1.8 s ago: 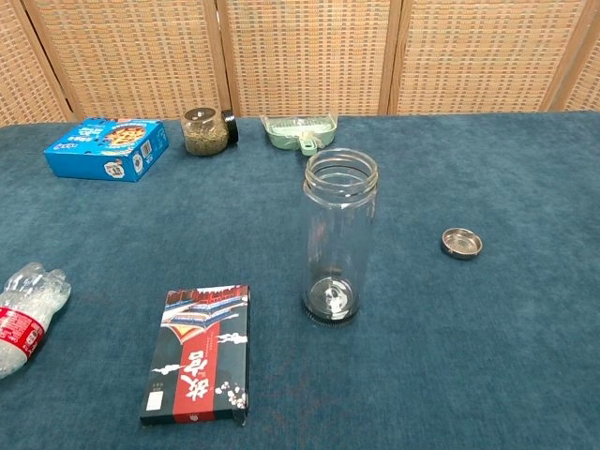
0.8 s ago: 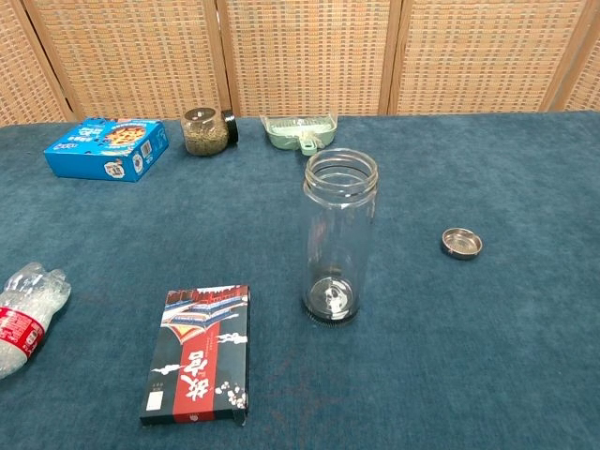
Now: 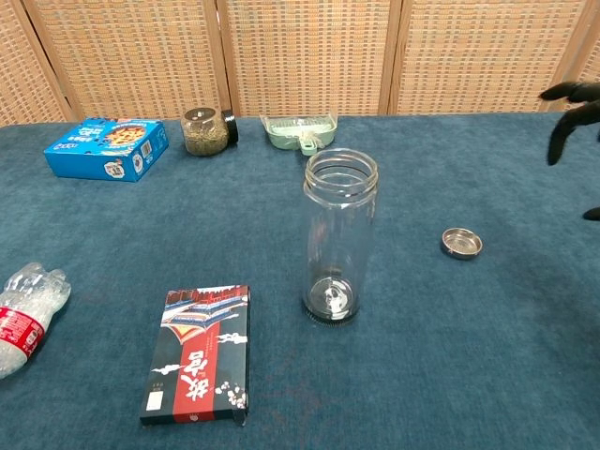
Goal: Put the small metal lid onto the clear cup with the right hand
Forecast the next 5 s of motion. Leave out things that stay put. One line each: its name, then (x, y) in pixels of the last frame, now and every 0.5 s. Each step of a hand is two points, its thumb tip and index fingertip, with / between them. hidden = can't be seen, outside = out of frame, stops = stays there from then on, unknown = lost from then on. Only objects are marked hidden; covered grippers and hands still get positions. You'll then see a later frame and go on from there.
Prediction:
small metal lid: (461, 244) (461, 244) (461, 244) (461, 244) (461, 244) (461, 244) (461, 244) (461, 244) (459, 241) (459, 234) (473, 183)
right robot hand: (585, 216)/(552, 162) (516, 224)/(492, 188) (487, 224)/(470, 199) (472, 228)/(460, 211) (471, 235)/(459, 219) (470, 240)/(461, 225) (467, 239)/(460, 227) (463, 238)/(459, 229) (461, 235)/(461, 228) (460, 227)/(460, 221) (477, 172)/(476, 165)

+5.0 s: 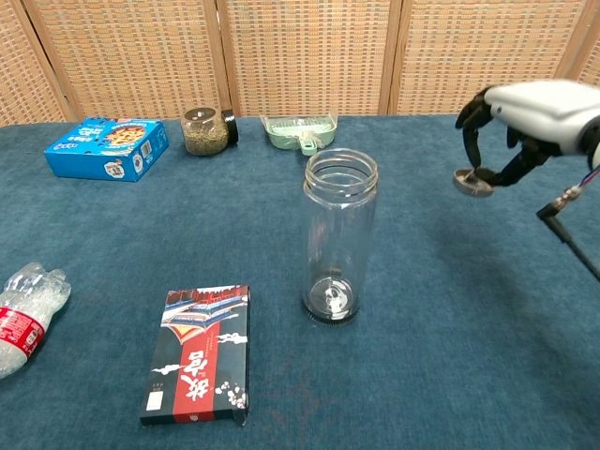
small metal lid: (473, 183) (497, 91) (503, 57) (478, 78) (427, 97) (378, 121) (352, 139) (339, 153) (329, 158) (319, 158) (329, 157)
right robot hand: (477, 172)/(476, 165) (502, 72)/(502, 63) (507, 34)/(508, 24) (481, 54)/(481, 44) (428, 73)/(428, 63) (378, 99)/(378, 90) (351, 118)/(352, 109) (337, 133)/(337, 125) (326, 140)/(328, 131) (317, 141)/(318, 133) (318, 157)/(315, 139)

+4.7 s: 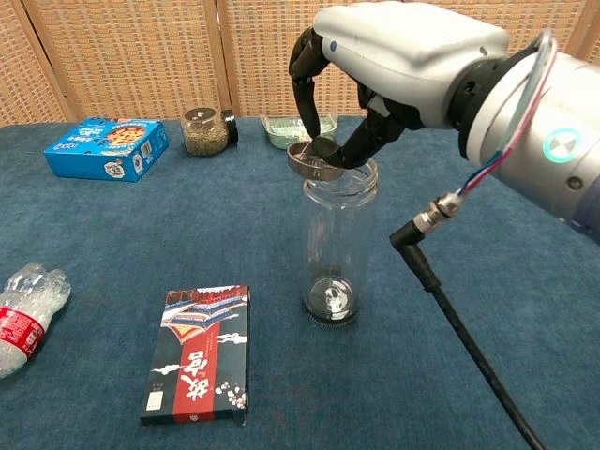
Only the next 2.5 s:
small metal lid: (316, 160) (337, 156) (341, 182) stops
right robot hand: (314, 144)/(315, 136) (321, 166)/(315, 142) (326, 172)/(317, 138) (355, 151)/(333, 104) (437, 122)/(404, 62) outside

